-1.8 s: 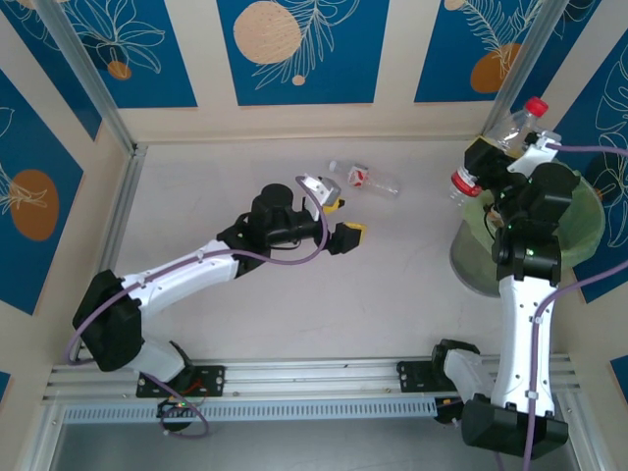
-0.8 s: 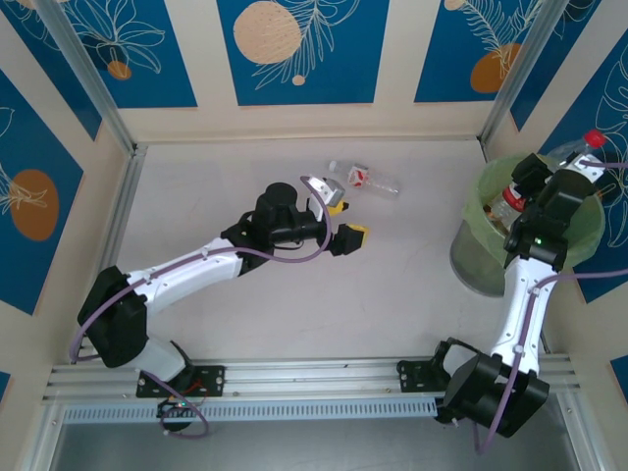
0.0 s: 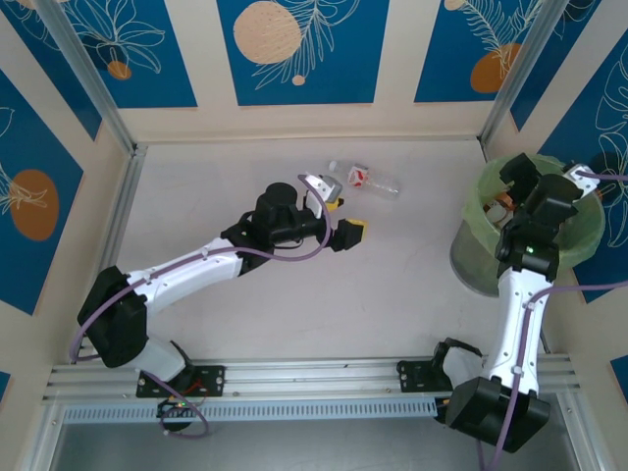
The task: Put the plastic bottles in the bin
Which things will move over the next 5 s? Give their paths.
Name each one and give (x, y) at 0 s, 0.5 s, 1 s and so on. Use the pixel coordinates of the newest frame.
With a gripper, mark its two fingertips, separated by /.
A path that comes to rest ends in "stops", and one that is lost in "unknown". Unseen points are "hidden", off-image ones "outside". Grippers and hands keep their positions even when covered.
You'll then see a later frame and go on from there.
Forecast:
clear plastic bottle with white cap: (366, 179) (366, 179) (366, 179) (366, 179) (366, 179) (362, 181) (353, 185) (352, 185) (350, 185) (352, 184) (357, 183)
robot's left gripper: (343, 200)/(366, 222) (307, 197)/(338, 202) (306, 198)/(336, 201) (310, 196)/(340, 202) (288, 205)/(321, 208) (288, 206)/(321, 209) (287, 207)/(320, 210) (283, 211)/(316, 214) (286, 212)/(318, 216) (288, 212)/(320, 217) (291, 209)/(322, 215)
robot's right gripper: (543, 165)/(569, 201) (477, 135)/(515, 155) (415, 146)/(453, 149) (375, 152)/(405, 152) (366, 159)/(394, 160) (360, 170)/(386, 173) (345, 180)/(373, 178) (339, 179)/(367, 173) (343, 181)/(362, 178) (345, 177)/(363, 174) (349, 182)/(368, 180)

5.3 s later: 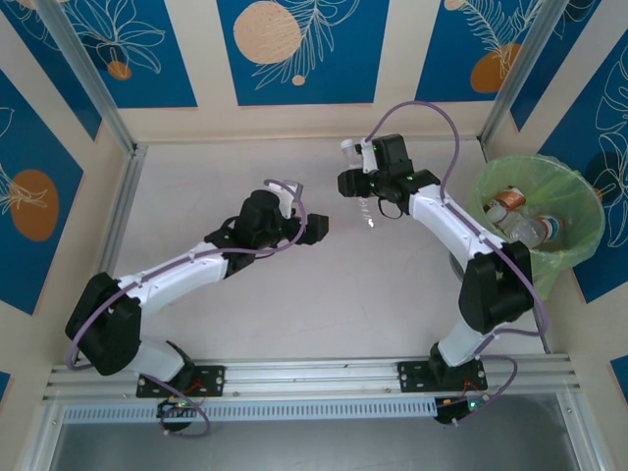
clear plastic bottle with red cap: (533, 232) (533, 232) (533, 232) hidden hidden hidden hidden (535, 232) (550, 233) stops
clear plastic bottle with white cap: (360, 183) (366, 180) (414, 165) (501, 168) (532, 159) (528, 170) (519, 187) (510, 204) (524, 211) stops
robot's left gripper: (296, 209)/(326, 216) (313, 211)/(338, 221) (320, 208)/(342, 220) (324, 210)/(346, 222) (324, 210)/(346, 222) (324, 210)/(346, 223) (317, 200)/(343, 212) (286, 189)/(316, 191) (283, 191)/(312, 190) (242, 189)/(276, 184) (139, 244)/(175, 230)
robot's right gripper: (352, 178)/(372, 177) (358, 170)/(379, 167) (407, 150)/(431, 150) (508, 157)/(529, 172) (545, 143)/(567, 160) (530, 156)/(557, 180) (531, 165)/(563, 197) (479, 160)/(518, 181) (495, 166)/(528, 191) (454, 149)/(494, 163) (411, 195)/(446, 195)

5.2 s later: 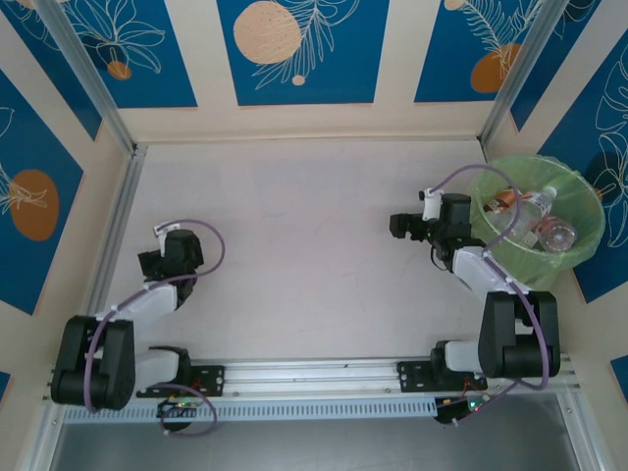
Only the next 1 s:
robot's left gripper: (149, 252)/(184, 242) (177, 231)/(211, 228) (182, 225)/(216, 225)

